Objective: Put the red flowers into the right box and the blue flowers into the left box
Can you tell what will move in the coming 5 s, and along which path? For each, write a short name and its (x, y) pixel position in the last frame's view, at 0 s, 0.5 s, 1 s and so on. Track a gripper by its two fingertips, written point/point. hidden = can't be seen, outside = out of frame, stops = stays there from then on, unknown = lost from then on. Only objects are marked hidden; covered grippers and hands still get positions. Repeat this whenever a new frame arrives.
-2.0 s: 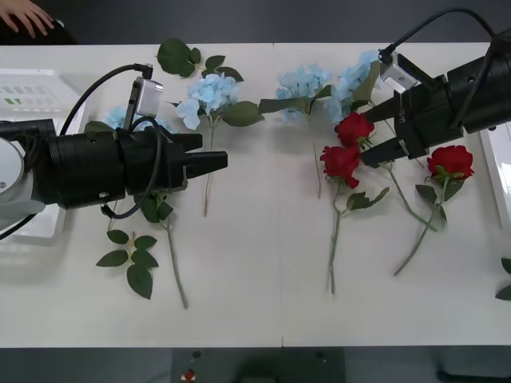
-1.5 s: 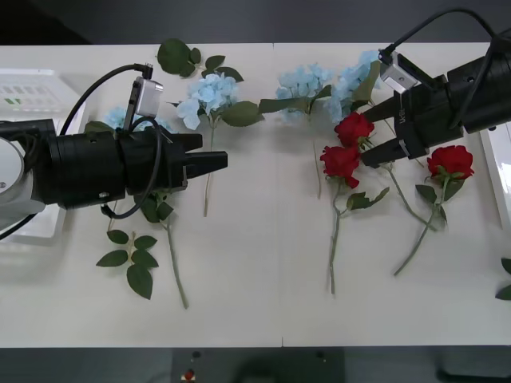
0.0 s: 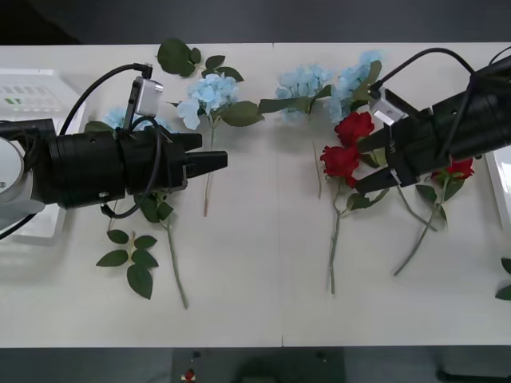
blue hydrangea: (141, 148) (141, 148) (141, 148) (141, 148) (141, 148) (141, 148) (133, 148) (133, 140) (40, 67) (2, 71) (4, 107)
red rose: (439, 194) (439, 194) (439, 194) (439, 194) (439, 194) (439, 194) (449, 184) (508, 104) hidden hidden hidden
robot's left gripper: (224, 157)/(202, 141) (219, 168)/(198, 158) (163, 124)/(140, 122) (101, 126)/(72, 119) (107, 152)/(75, 138) (137, 164)/(108, 147) (127, 162)/(119, 157) (126, 152)/(125, 152) (38, 68)/(37, 68) outside outside
robot's right gripper: (356, 184)/(357, 149) (384, 169)/(401, 162) (439, 157)/(490, 175) (451, 181)/(500, 193) (433, 186)/(478, 200) (431, 189)/(455, 197) (440, 191)/(441, 191) outside outside outside outside

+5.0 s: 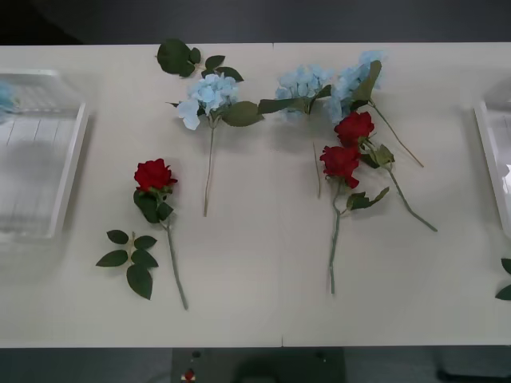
blue hydrangea: (2, 104) (16, 136) stops
red rose: (159, 211) (159, 211) (159, 211) (159, 211) (159, 211) (157, 208) (152, 200) (152, 151) (171, 95) (248, 79) (310, 82)
blue hydrangea: (363, 96) (363, 96) (362, 96) (361, 97) (360, 98) (372, 84) (406, 46) (444, 38) (468, 67) (470, 111) (466, 133)
green leaf sprig: (130, 261) (130, 261) (130, 261) (130, 261) (130, 261) (126, 258) (115, 250) (109, 246) stops
robot's left gripper: outside (3, 131)/outside (80, 142)/(45, 136) (140, 200)/(104, 197) (176, 206)/(137, 205) (171, 206)/(149, 205) (164, 205)/(164, 205) (156, 141)/(155, 142) (183, 87)/(182, 87) (263, 60)/(262, 61) (342, 81)/(342, 81)
robot's right gripper: outside outside (440, 117)/(480, 94) (378, 128)/(412, 105) (373, 130)/(393, 117) (383, 118)/(383, 118) (416, 82)/(416, 82) (458, 66)/(458, 66) (469, 115)/(469, 115) (471, 148)/(471, 148) (454, 181)/(466, 178)

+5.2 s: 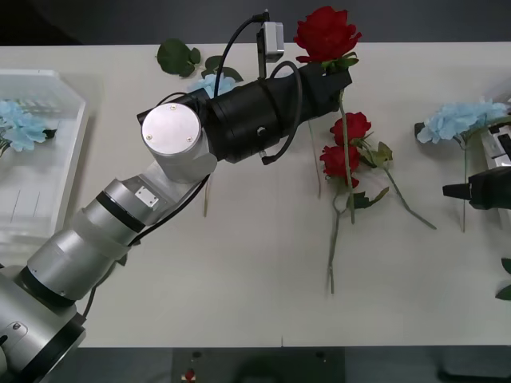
red rose: (333, 85) (332, 83) (331, 81) (331, 80) (330, 79) (329, 78) (345, 76) hidden hidden hidden hidden
robot's left gripper: (349, 74)/(349, 74) (346, 68)/(346, 69) (346, 68)/(345, 68) (346, 67)/(346, 67) (346, 66)/(345, 67) (347, 65)/(344, 67) (312, 84)/(288, 97) (217, 150)/(195, 147) (208, 134)/(174, 134) (215, 131)/(178, 128) (230, 134)/(193, 131)
robot's right gripper: (446, 189)/(468, 182) (478, 151)/(493, 139) (447, 136)/(456, 122) (368, 173)/(385, 152) (326, 169)/(344, 150) (323, 165)/(323, 165) (333, 157)/(333, 157) (435, 142)/(435, 141) outside outside outside

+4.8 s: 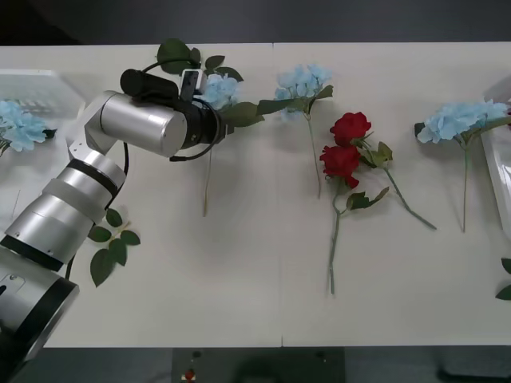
blue hydrangea: (465, 140) (465, 140) (465, 140) (465, 140) (464, 140) (458, 140) (452, 117) (427, 80) (359, 40) (268, 26) (184, 32)
blue hydrangea: (213, 120) (213, 120) (213, 120) (213, 120) (213, 120) (211, 121) (129, 59) (41, 52) (3, 110) (7, 130) (7, 130)
robot's left gripper: (231, 127)/(194, 125) (228, 138)/(192, 135) (225, 140)/(190, 137) (221, 140)/(188, 135) (215, 141)/(196, 137) (208, 140)/(208, 140) (148, 84)/(147, 84) outside outside outside (10, 134)/outside
robot's right gripper: outside outside (502, 156)/outside (479, 156)/outside (444, 163)/(480, 154) (451, 159)/(459, 157) (454, 148)/(454, 148) (447, 101)/(447, 101) (359, 61)/(359, 61) (274, 52)/(274, 51) (192, 59)/(192, 59)

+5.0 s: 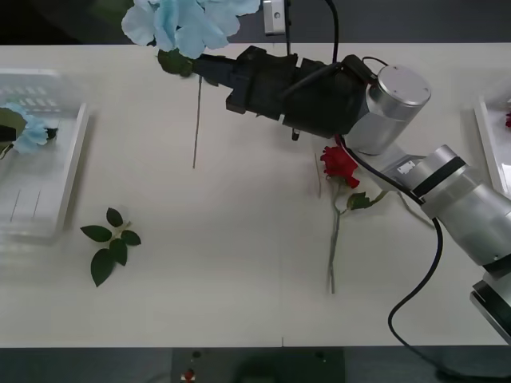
blue hydrangea: (184, 32) (175, 20) (177, 16) (178, 15) (180, 14) (185, 11) (93, 18) (4, 16) hidden (5, 103) (14, 112)
blue hydrangea: (7, 130) (7, 130) (7, 130) (7, 130) (7, 130) (7, 130) hidden (7, 130) (7, 130) (11, 131) (34, 134)
robot's left gripper: (10, 134)/outside (106, 149)/(85, 136) (184, 163)/(173, 144) (209, 139)/(201, 129) (204, 135)/(204, 135) (199, 133)/(198, 132) (110, 123)/(110, 123) outside outside outside outside
robot's right gripper: (192, 59)/(192, 59) (181, 50)/(181, 50) (181, 50)/(182, 50) (182, 50)/(182, 50) (186, 49)/(186, 49) (206, 58)/(221, 49) (279, 118)/(290, 97) (370, 164)/(386, 139) (400, 178)/(419, 151) (382, 175)/(403, 150) (377, 174)/(392, 157)

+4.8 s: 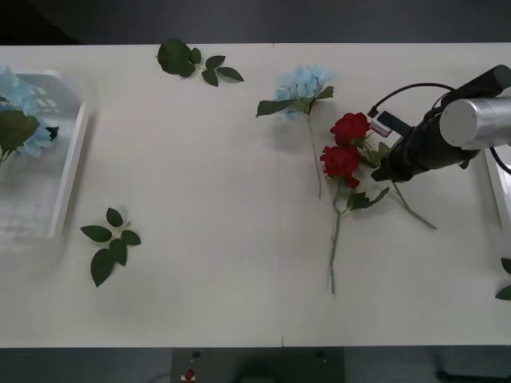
blue hydrangea: (10, 104) (21, 125) (33, 146) (35, 150) stops
blue hydrangea: (16, 132) (62, 136) (107, 139) (117, 140) stops
red rose: (372, 156) (391, 144) (411, 132) hidden hidden hidden hidden hidden hidden hidden hidden
robot's left gripper: outside outside (47, 169)/(19, 163) (150, 139)/(121, 130) (213, 154)/(181, 139) (205, 152)/(180, 137) (195, 144)/(174, 126) (196, 143)/(176, 120) stops
robot's right gripper: (375, 175)/(394, 153) (383, 168)/(387, 163) (402, 154)/(402, 153) outside outside outside outside (461, 107)/(493, 109) (376, 109)/(417, 110) (319, 169)/(364, 174) (310, 188)/(353, 191)

